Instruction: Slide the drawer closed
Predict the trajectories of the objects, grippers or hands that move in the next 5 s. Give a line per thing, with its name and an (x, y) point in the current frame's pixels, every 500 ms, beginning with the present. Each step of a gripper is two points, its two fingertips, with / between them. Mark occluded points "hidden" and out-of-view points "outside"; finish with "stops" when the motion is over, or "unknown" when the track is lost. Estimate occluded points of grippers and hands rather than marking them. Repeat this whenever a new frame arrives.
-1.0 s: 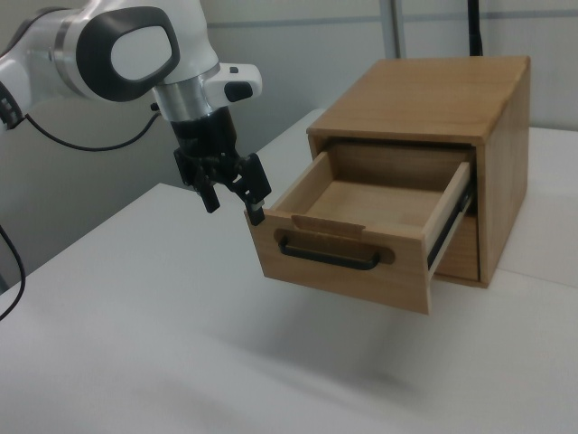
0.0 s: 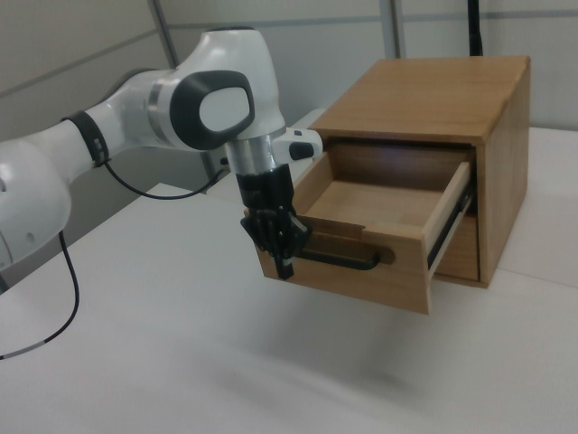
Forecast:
wooden drawer with black handle: (363, 226) (374, 211) (386, 195) (395, 180) (399, 173) stops
gripper: (289, 277)/(288, 277) (304, 255)/(303, 255) (333, 232)/(333, 232) (360, 188)/(360, 188) (371, 179)/(370, 179) (339, 191)/(338, 191) (288, 221)/(287, 221) (289, 221)/(271, 215) (290, 215)/(254, 203) (288, 214)/(250, 201) (286, 211)/(249, 199)

